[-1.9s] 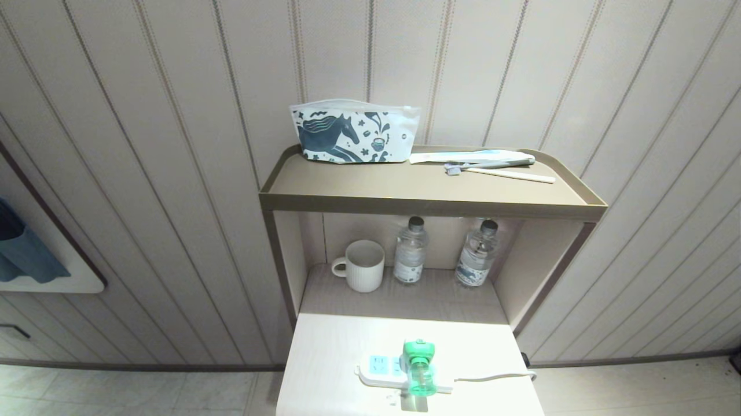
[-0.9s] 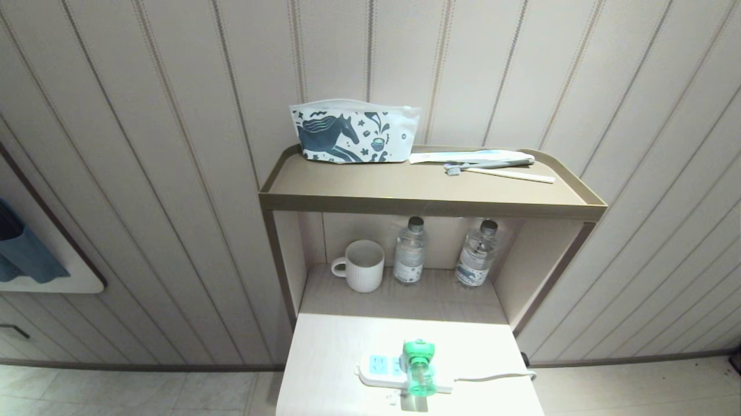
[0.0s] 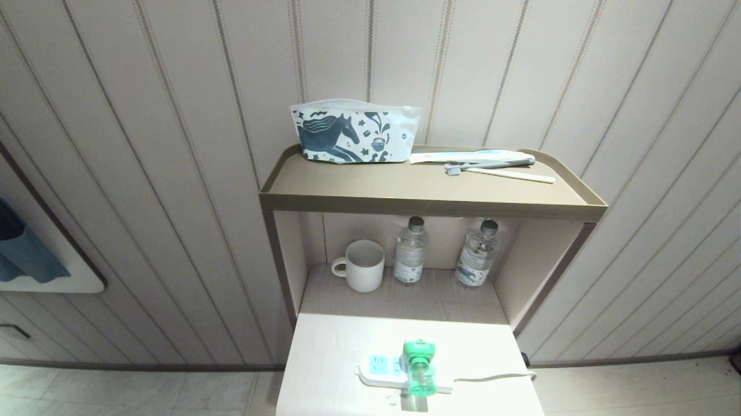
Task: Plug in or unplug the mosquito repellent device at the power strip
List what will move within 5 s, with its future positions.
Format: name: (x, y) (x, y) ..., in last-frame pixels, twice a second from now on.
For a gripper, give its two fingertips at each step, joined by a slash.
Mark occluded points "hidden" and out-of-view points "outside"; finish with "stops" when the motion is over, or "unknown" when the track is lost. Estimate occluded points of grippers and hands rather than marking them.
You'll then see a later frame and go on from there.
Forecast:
robot's right gripper: outside (574, 342)/(577, 342) (461, 366)/(494, 359) (418, 375)/(476, 373) (409, 383)/(468, 374) (398, 377)/(456, 366) (399, 352)/(454, 345) (396, 357)/(450, 350) (395, 362)/(449, 353) (408, 362)/(438, 357) (410, 364)/(438, 359)

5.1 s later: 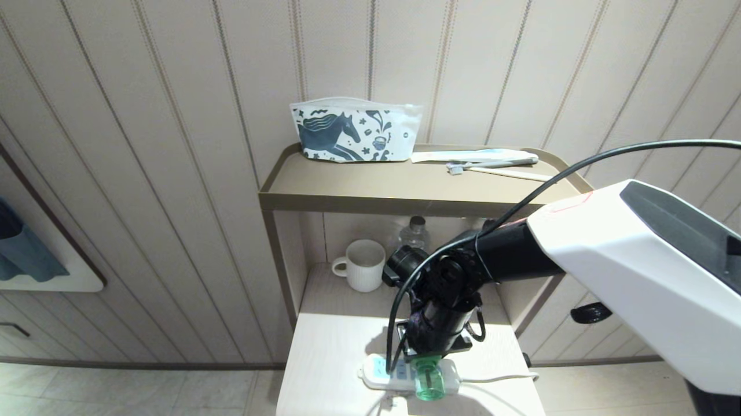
green and white mosquito repellent device: (427, 370) (424, 361) (417, 352) (425, 359) (431, 366) (432, 368) (433, 370) (441, 378) stops
white power strip: (410, 373) (406, 365) (397, 355) (404, 361) (411, 369) (412, 372) (413, 373) (420, 382) stops
robot's left gripper: outside (1, 370)/(2, 370) (213, 362)/(215, 362) (322, 390)/(323, 391) (357, 392)/(358, 393) (376, 384)/(378, 385) (381, 391)/(382, 392) (391, 395)/(392, 396) (390, 395)/(391, 396) (391, 399)/(392, 400) (391, 401)/(392, 402)
robot's right gripper: (410, 364)/(439, 359) (408, 354)/(436, 349) (400, 346)/(429, 341) (405, 348)/(433, 343) (412, 361)/(440, 354) (413, 362)/(441, 355) (413, 364)/(441, 357) (420, 371)/(448, 362) (426, 381)/(454, 371) (420, 377)/(448, 367) (420, 379)/(447, 368)

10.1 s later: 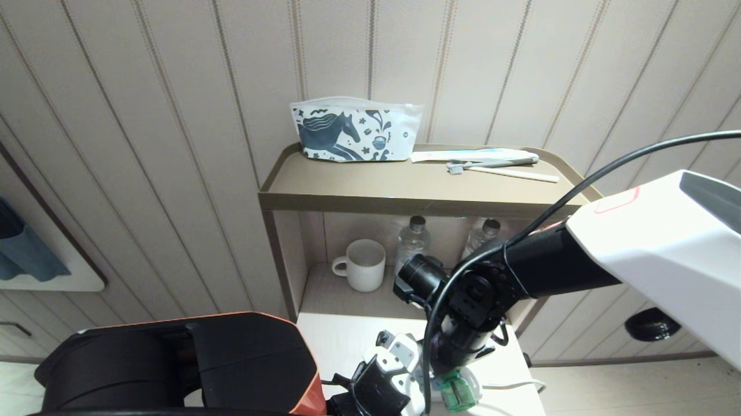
green and white mosquito repellent device: (454, 380) (453, 380) (451, 379) (448, 376) (446, 375) (446, 374) (446, 373) (448, 372) (450, 370) (452, 366) (455, 363)
robot's left gripper: (395, 396)/(396, 397) (394, 398)/(395, 399) (393, 401)/(393, 402) (391, 384)/(392, 385) (389, 369)/(390, 369) (380, 355)/(381, 356) (356, 319)/(357, 320) (286, 295)/(287, 296) (135, 298)/(137, 298) outside outside
robot's right gripper: (420, 374)/(448, 360) (420, 370)/(447, 358) (416, 366)/(445, 354) (417, 366)/(445, 355) (417, 368)/(445, 357) (419, 367)/(447, 355) (418, 365)/(446, 354) (421, 362)/(449, 351) (423, 358)/(452, 346) (424, 354)/(453, 342) (426, 352)/(456, 340)

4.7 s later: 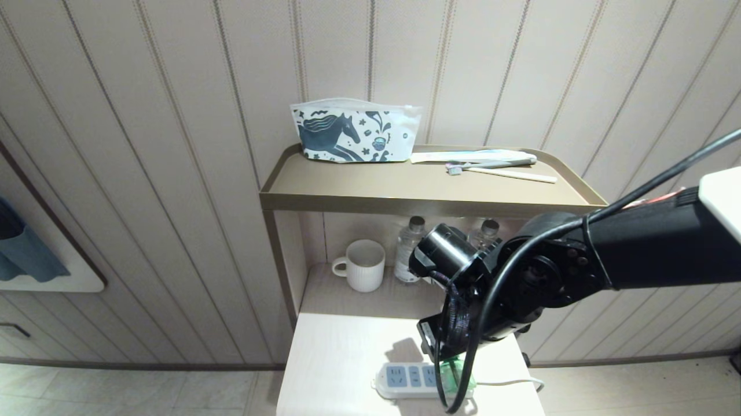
green and white mosquito repellent device: (454, 363) (455, 363) (460, 359) (468, 353) (495, 350) (512, 333) (527, 312) (537, 308) (538, 307) (541, 306) (548, 302)
white power strip: (424, 381) (424, 381) (424, 381) (424, 381) (424, 381) (424, 381) (424, 381) (424, 381) (424, 380) (427, 371) (433, 354)
robot's right gripper: (425, 352)/(455, 340) (427, 352)/(456, 339) (429, 346)/(459, 334) (432, 337)/(463, 326) (462, 333)/(495, 322) (471, 309)/(507, 303) (498, 293)/(536, 286) (509, 288)/(548, 281) (509, 287)/(548, 280) (511, 287)/(551, 280) (519, 281)/(560, 275)

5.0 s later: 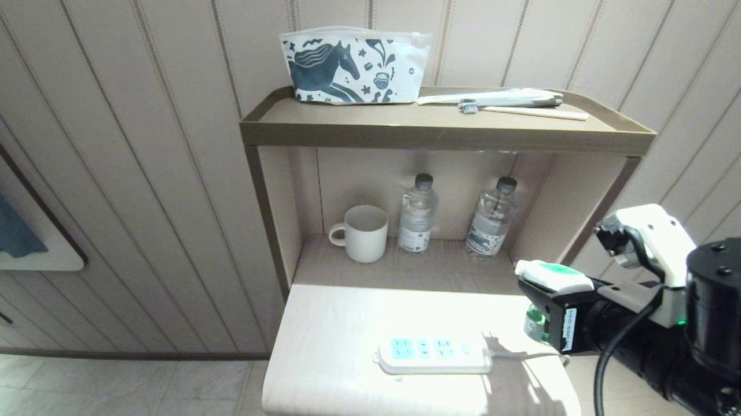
green and white mosquito repellent device: (548, 302) (552, 301) (559, 290) (543, 283) (534, 282) (485, 291) (474, 294) (463, 296) stops
white power strip: (433, 354) (442, 330) stops
robot's right gripper: (519, 281)/(560, 275) (521, 281)/(561, 275) (529, 269)/(570, 263) (515, 263)/(558, 254) (506, 264)/(548, 255) (459, 280)/(498, 270) (443, 291)/(481, 279) (434, 291)/(474, 279) stops

